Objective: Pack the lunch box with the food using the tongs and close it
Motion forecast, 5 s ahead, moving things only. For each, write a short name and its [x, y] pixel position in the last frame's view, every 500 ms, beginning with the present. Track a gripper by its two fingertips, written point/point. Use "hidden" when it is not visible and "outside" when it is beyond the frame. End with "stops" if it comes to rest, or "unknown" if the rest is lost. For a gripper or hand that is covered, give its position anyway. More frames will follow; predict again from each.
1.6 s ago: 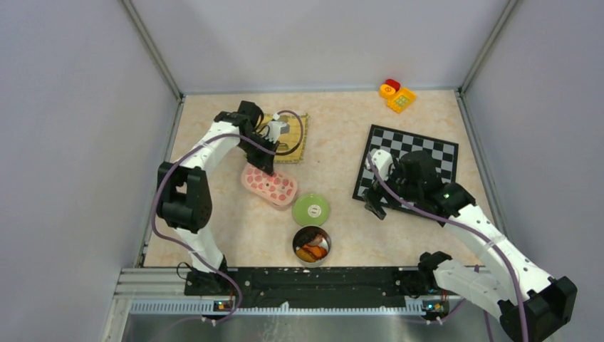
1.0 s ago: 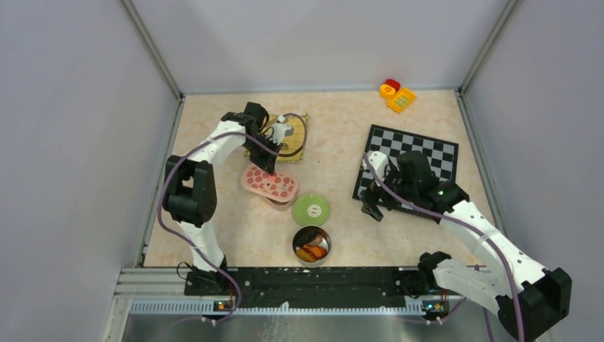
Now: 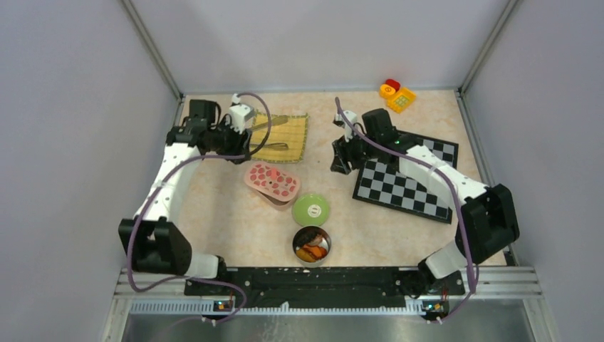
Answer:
robot's left gripper: [241, 151]/[251, 158] [238, 183]/[244, 186] [243, 185]/[247, 187] [243, 184]/[248, 185] [241, 183]/[246, 185] [236, 183]/[242, 183] [237, 184]/[243, 184] [235, 184]/[242, 184] [236, 183]/[244, 183] [259, 169]/[266, 174] [269, 172]/[276, 179]
robot's right gripper: [331, 168]/[340, 160] [307, 163]/[309, 161] [296, 170]/[298, 168] [292, 177]/[294, 174] [294, 177]/[296, 174] [293, 180]/[294, 178] [292, 181]/[294, 178] [298, 171]/[301, 167] [286, 171]/[290, 168] [286, 179]/[290, 177] [286, 183]/[288, 181]

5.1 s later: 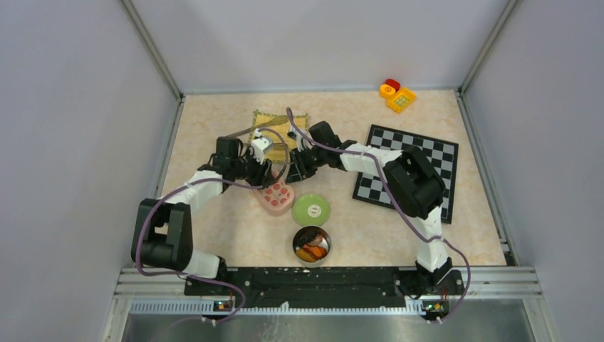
robot's left gripper: [269, 174]/[276, 181] [273, 173]/[279, 179] [277, 175]/[278, 176] [277, 177]/[277, 177] [277, 178]/[277, 178] [276, 180]/[276, 180] [256, 169]/[270, 185] [254, 154]/[256, 179] [242, 177]/[244, 197] [245, 198]/[246, 206] [251, 201]/[252, 207]
robot's right gripper: [286, 183]/[288, 181] [285, 183]/[287, 181] [284, 183]/[286, 182] [284, 184]/[285, 183] [283, 184]/[286, 183] [283, 185]/[286, 183] [283, 185]/[285, 183] [283, 185]/[285, 183] [285, 178]/[289, 175] [273, 165]/[275, 163] [271, 175]/[273, 173]

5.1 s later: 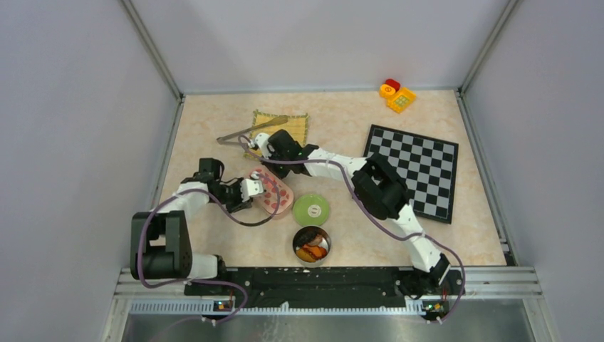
pink strawberry-patterned lid: [271, 190] [271, 190] [271, 190] [271, 190] [271, 190] [270, 190] [264, 194] [234, 213] [216, 226] [220, 226] [228, 217]
pink lunch box base: [271, 194] [271, 194] [271, 194] [271, 194] [271, 194] [270, 194] [264, 198] [235, 216] [217, 229] [222, 229] [229, 220]
robot's left gripper: [251, 200]/[252, 206] [250, 197]/[252, 205] [248, 192]/[251, 204] [250, 172]/[258, 188] [260, 182]/[268, 196] [265, 179]/[274, 194] [269, 173]/[279, 187] [260, 181]/[272, 197] [235, 163]/[251, 183] [185, 221]/[201, 241] [196, 215]/[212, 231]
robot's right gripper: [272, 175]/[273, 172] [273, 172]/[275, 169] [279, 172]/[283, 166] [283, 152]/[289, 147] [306, 159]/[312, 155] [312, 160]/[317, 157] [315, 159]/[321, 156] [317, 159]/[323, 156] [316, 160]/[322, 156] [316, 160]/[322, 157] [321, 169]/[326, 165]

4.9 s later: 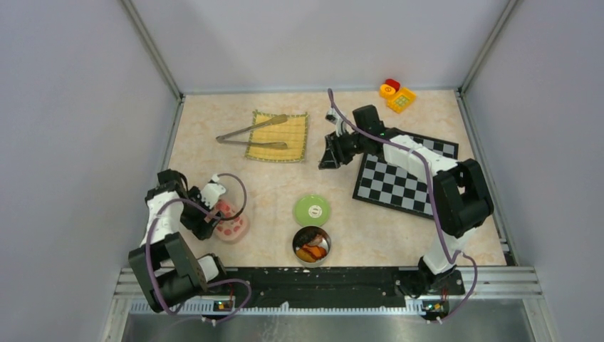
pink strawberry-patterned lid: [226, 219] [241, 202] stops
pink lunch box base: [226, 222] [242, 205] stops
round green lid: [311, 210] [312, 211] [313, 211] [316, 209] [320, 198] [322, 192] [317, 223] [316, 241] stops
robot's left gripper: [194, 219]/[210, 236] [209, 199]/[226, 213] [214, 189]/[232, 203] [216, 185]/[234, 199] [217, 185]/[236, 198] [220, 180]/[238, 192] stops
robot's right gripper: [320, 166]/[325, 162] [319, 193]/[324, 186] [321, 201]/[325, 195] [321, 197]/[321, 197] [331, 181]/[331, 181] [330, 175]/[330, 175] [322, 202]/[322, 202] [319, 222]/[319, 222] [315, 221]/[315, 221] [313, 225]/[314, 222] [312, 218]/[314, 206]

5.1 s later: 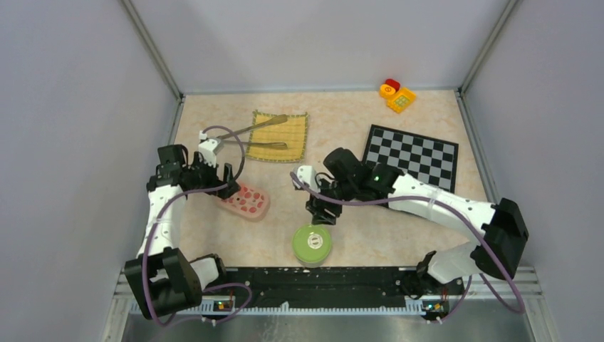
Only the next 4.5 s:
pink strawberry-patterned lid: [243, 200] [242, 199] [242, 199] [242, 199] [242, 199] [241, 199] [242, 199] [249, 202] [262, 205] [268, 207]
pink lunch box base: [244, 203] [243, 202] [243, 202] [243, 202] [242, 202] [242, 202] [243, 202] [250, 204] [263, 208] [268, 210]
round green lid: [312, 244] [312, 245] [312, 245] [311, 245] [311, 240] [311, 221] [316, 201] [320, 197] stops
round metal bowl with food: [311, 246] [311, 246] [311, 246] [311, 246] hidden hidden hidden hidden hidden [322, 204]
robot's left gripper: [221, 179]/[240, 187] [220, 175]/[240, 182] [220, 175]/[240, 182] [220, 175]/[240, 181] [218, 173]/[238, 179] [205, 177]/[226, 183] [205, 182]/[223, 190] [221, 198]/[235, 205] [235, 200]/[245, 211] [240, 200]/[251, 213]
robot's right gripper: [312, 222]/[314, 208] [313, 243]/[313, 226] [303, 247]/[302, 229] [316, 248]/[313, 227] [317, 260]/[311, 241] [311, 236]/[310, 219] [315, 219]/[315, 203] [319, 213]/[320, 198] [320, 213]/[320, 199] [325, 224]/[325, 201]

